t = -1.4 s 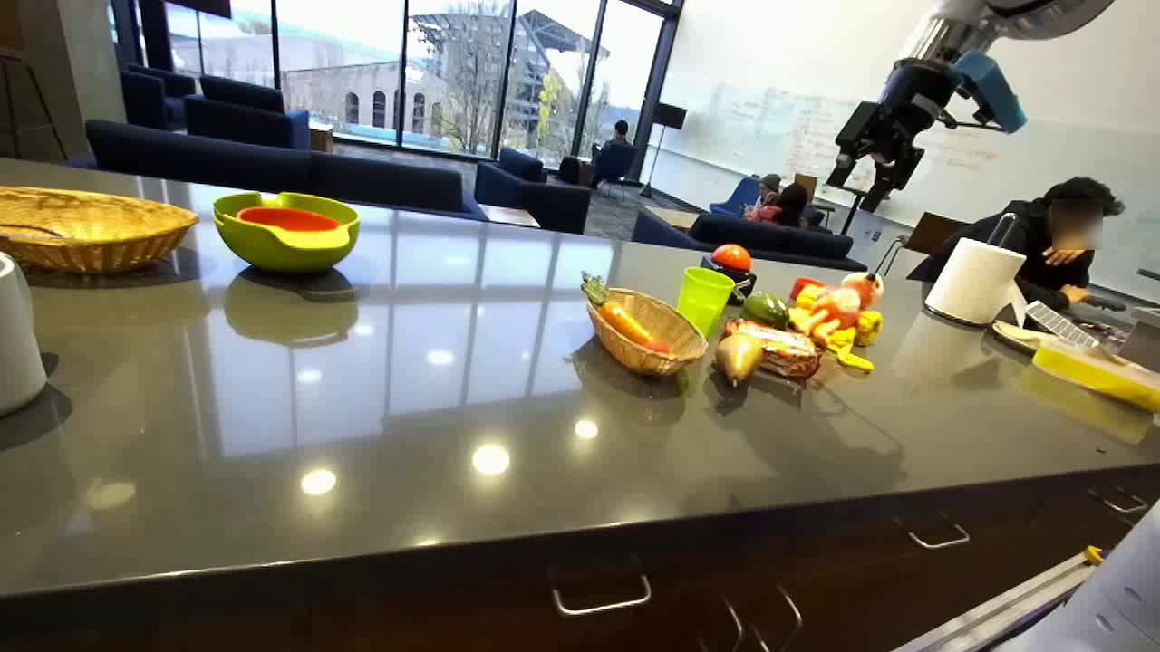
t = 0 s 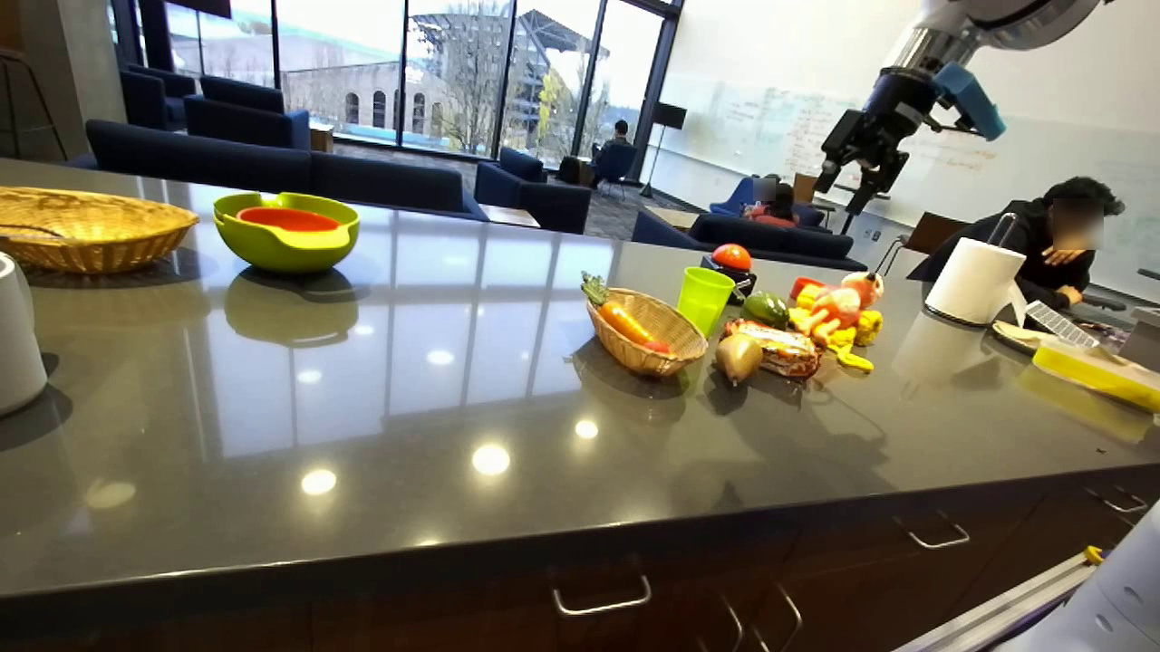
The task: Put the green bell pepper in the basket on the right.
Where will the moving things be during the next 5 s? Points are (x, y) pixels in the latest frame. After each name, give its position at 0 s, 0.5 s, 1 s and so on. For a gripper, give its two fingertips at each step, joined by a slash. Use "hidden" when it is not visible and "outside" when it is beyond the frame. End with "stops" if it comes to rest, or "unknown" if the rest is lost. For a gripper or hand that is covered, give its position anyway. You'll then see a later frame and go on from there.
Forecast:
gripper: (848, 216)/(819, 196) (816, 230)/(788, 216) (789, 237)/(760, 227) (778, 237)/(749, 227) (778, 237)/(749, 227) (773, 248)/(741, 241) (777, 263)/(744, 262) (768, 274)/(735, 274) (760, 285)/(728, 285) (756, 295)/(725, 296) (760, 299)/(734, 302)

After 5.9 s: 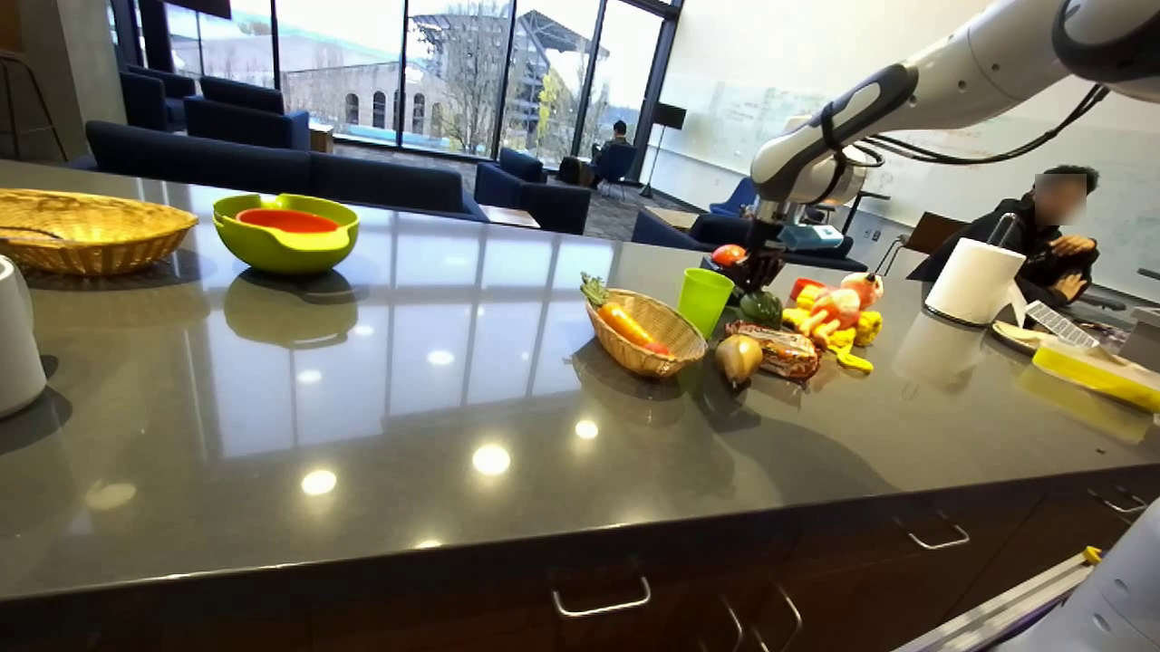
green bell pepper: (761, 310) (761, 307) (759, 305) (753, 301) (750, 301) (742, 299) (734, 297) (727, 294) (720, 291) stops
gripper: (748, 304)/(743, 305) (751, 300)/(745, 301) (761, 288)/(755, 289) (764, 278)/(758, 278) (759, 277)/(753, 277) (753, 275)/(746, 276) (756, 268)/(750, 269) (756, 266)/(748, 266) (756, 257)/(734, 259) (752, 253)/(730, 259) (744, 252)/(727, 260)

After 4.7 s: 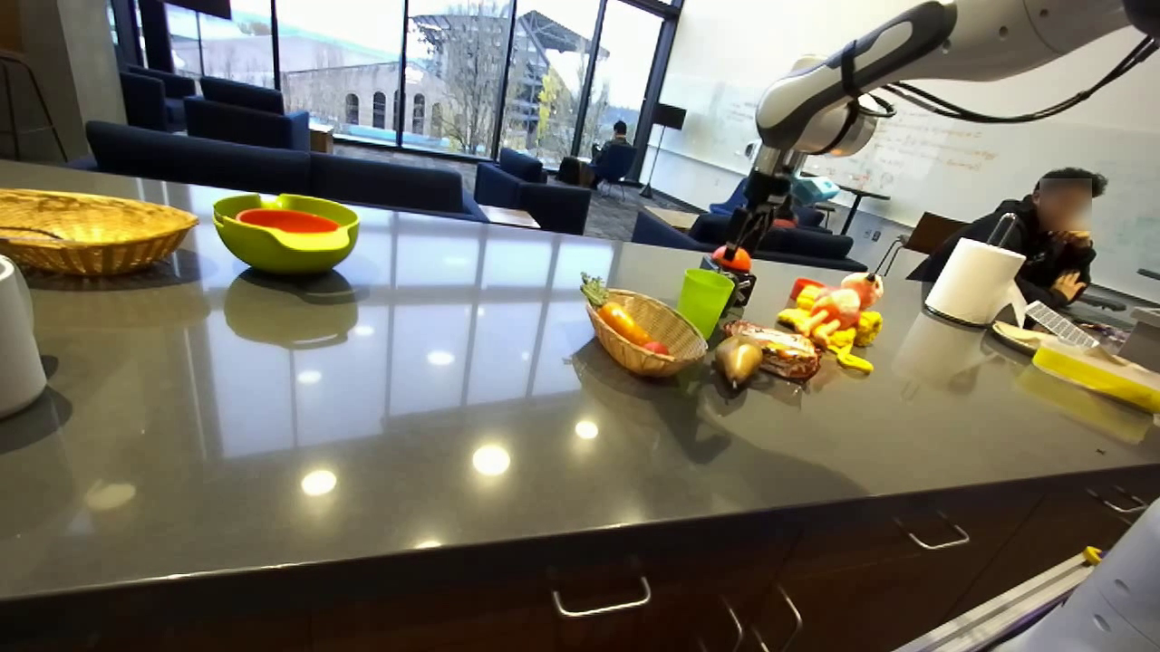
green bell pepper: (716, 288) (714, 288) (712, 286) (710, 286) (711, 285) (713, 273) (715, 250) (704, 228) (689, 215) (672, 213) (655, 222)
gripper: (749, 253)/(730, 260) (738, 251)/(723, 261) (725, 256)/(714, 264) (716, 264)/(712, 266) (717, 262)/(716, 263) (721, 251)/(719, 252) (718, 222)/(715, 223) (708, 197)/(705, 197) (696, 183)/(693, 182) (679, 181)/(676, 181) (662, 190)/(658, 190)

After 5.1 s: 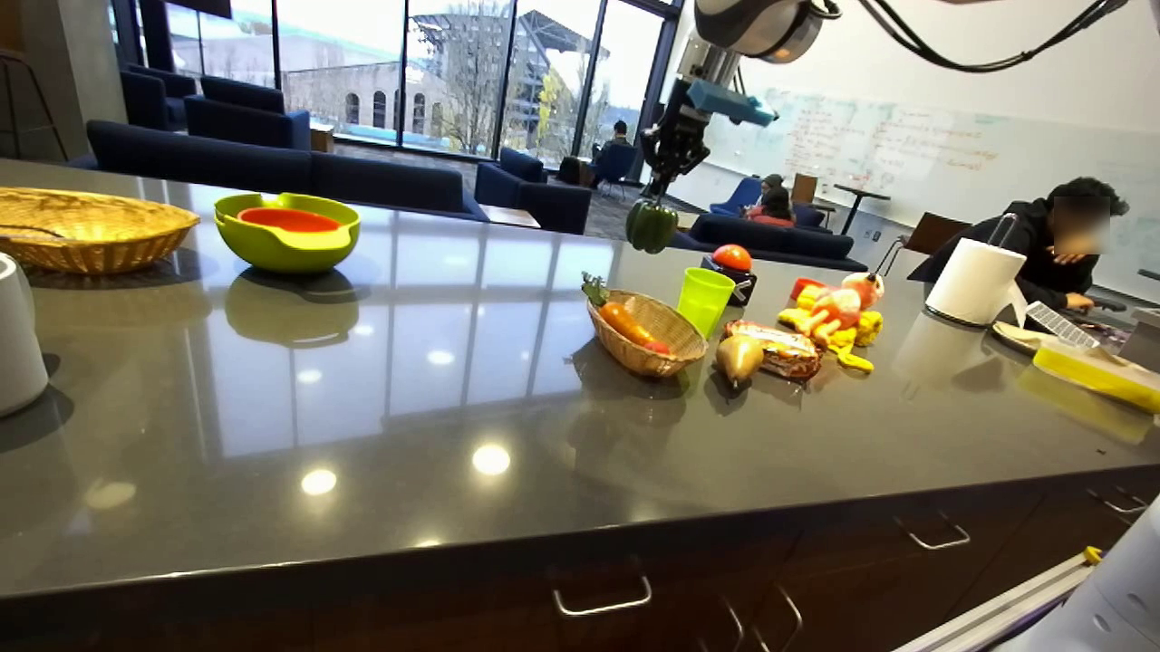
green bell pepper: (651, 225) (650, 243) (658, 273) (663, 293) (668, 307) (670, 313) stops
gripper: (660, 194)/(656, 193) (658, 209)/(654, 208) (667, 239)/(663, 238) (671, 258)/(667, 257) (676, 273)/(672, 272) (684, 278)/(679, 277) (698, 278)/(673, 275) (713, 273)/(669, 266) (741, 280)/(689, 269) (796, 297)/(742, 287) (853, 306)/(798, 298)

